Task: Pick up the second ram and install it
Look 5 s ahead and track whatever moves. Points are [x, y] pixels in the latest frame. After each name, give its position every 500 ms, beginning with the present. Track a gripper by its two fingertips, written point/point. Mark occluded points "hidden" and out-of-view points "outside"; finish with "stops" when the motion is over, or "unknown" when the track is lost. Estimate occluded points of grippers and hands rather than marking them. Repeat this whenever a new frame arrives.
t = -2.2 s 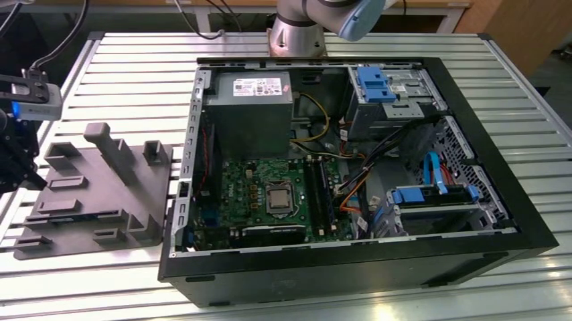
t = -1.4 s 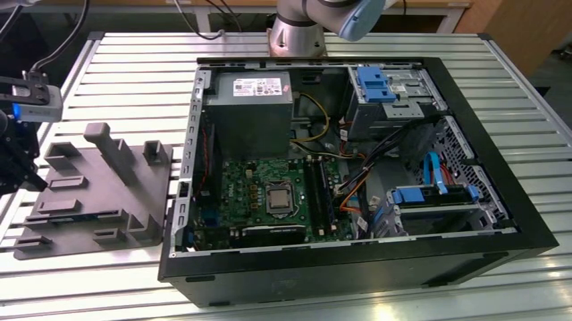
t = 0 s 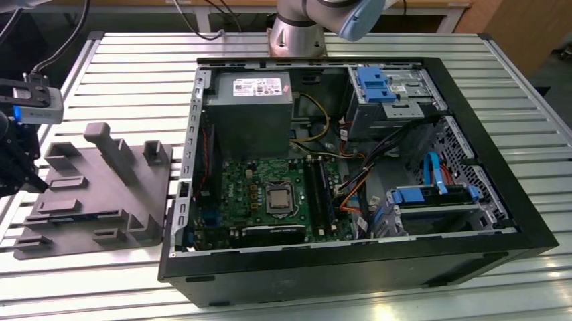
gripper: [41, 194]/[41, 194] [42, 195]/[42, 195] [43, 197]/[43, 197] [44, 199]/[43, 200] [44, 201]/[44, 202] [45, 203]/[45, 203] [46, 204]/[46, 205] [48, 205]/[47, 205] stops

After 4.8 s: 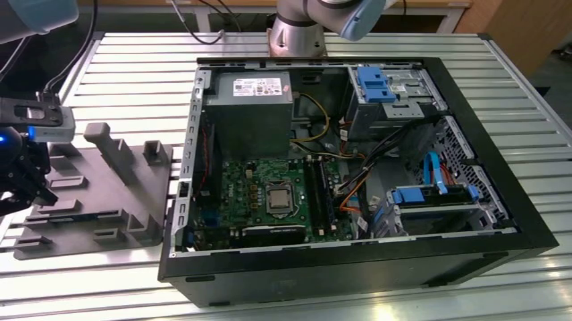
gripper: [51, 206]/[51, 206] [52, 208]/[52, 208] [53, 209]/[53, 210] [54, 211]/[54, 211] [57, 212]/[57, 213] [59, 213]/[59, 213] [60, 213]/[60, 214] stops

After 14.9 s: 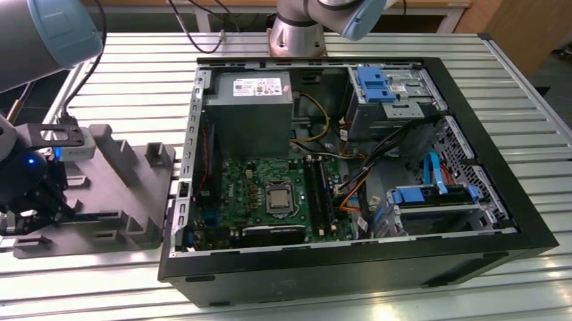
dark RAM stick: [74, 218] [74, 218] [74, 218] [73, 217] [71, 216] [69, 214] [67, 212] [66, 211] [64, 209] stops
gripper: [69, 220]/[69, 221] [69, 220]/[69, 221] [69, 220]/[69, 221] [68, 219]/[68, 220] [66, 217]/[66, 218] [64, 216]/[63, 217] [62, 214]/[61, 215] [60, 213]/[59, 214] [58, 211]/[57, 212] [55, 209]/[55, 211] [54, 208]/[53, 209]

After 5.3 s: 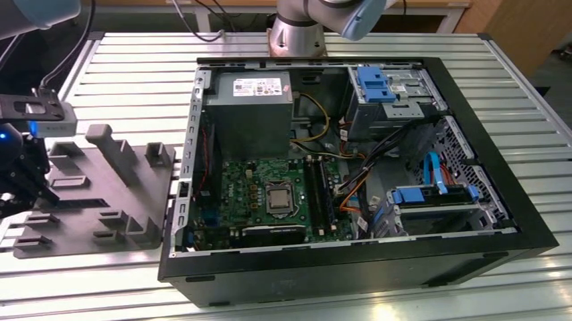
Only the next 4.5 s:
dark RAM stick: [61, 205] [59, 203] [58, 202] [57, 200] [56, 199] [54, 198] [53, 196] [52, 194] stops
gripper: [52, 207]/[52, 208] [50, 205]/[50, 207] [49, 204]/[48, 205] [47, 203]/[47, 204] [45, 201]/[45, 202] [44, 200]/[44, 201] [42, 198]/[42, 199] [41, 197]/[41, 198] stops

